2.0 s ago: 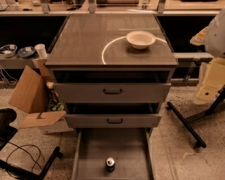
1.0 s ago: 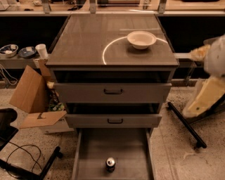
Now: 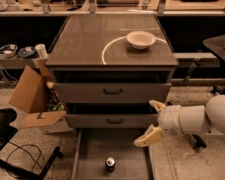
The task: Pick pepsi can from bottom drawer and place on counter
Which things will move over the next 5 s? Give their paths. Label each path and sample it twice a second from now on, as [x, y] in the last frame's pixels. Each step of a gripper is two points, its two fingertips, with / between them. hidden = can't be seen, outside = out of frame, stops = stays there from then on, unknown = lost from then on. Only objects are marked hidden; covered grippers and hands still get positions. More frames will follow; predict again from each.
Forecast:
robot gripper: [136, 144]/[150, 102] [135, 140]/[151, 99] [134, 144]/[150, 107] [130, 156]/[145, 121] [124, 160]/[137, 128] [122, 163]/[133, 133] [121, 165]/[132, 136] [116, 171]/[125, 141] [113, 173]/[118, 144] [110, 175]/[114, 146] [109, 171]/[111, 149]

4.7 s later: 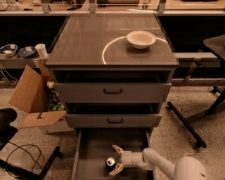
blue Pepsi can: [110, 165] [111, 163] [111, 162] [111, 163] [117, 159] [128, 152] [139, 146] [147, 142] [153, 129] [161, 110] [168, 91]
robot gripper: [110, 174]/[113, 146] [108, 169]/[110, 151] [107, 166]/[109, 154] [107, 166]/[109, 154] [114, 162]/[116, 150] [125, 155]/[127, 144] [136, 148]/[138, 137] [142, 143]/[146, 132] [147, 129]/[152, 118] [154, 110]/[159, 98] [160, 91]/[167, 78]

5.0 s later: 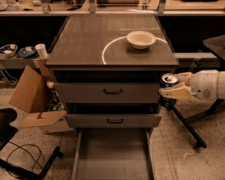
blue Pepsi can: [168, 91] [167, 86] [159, 66] [136, 43] [113, 33] [95, 31] [85, 34] [85, 39] stops
robot gripper: [160, 91]/[167, 78] [158, 86]/[165, 73] [150, 67]/[157, 53] [127, 44]/[135, 29] [105, 33]/[112, 18] [87, 31]/[94, 17] [77, 34]/[84, 22] [77, 38]/[84, 27] stops

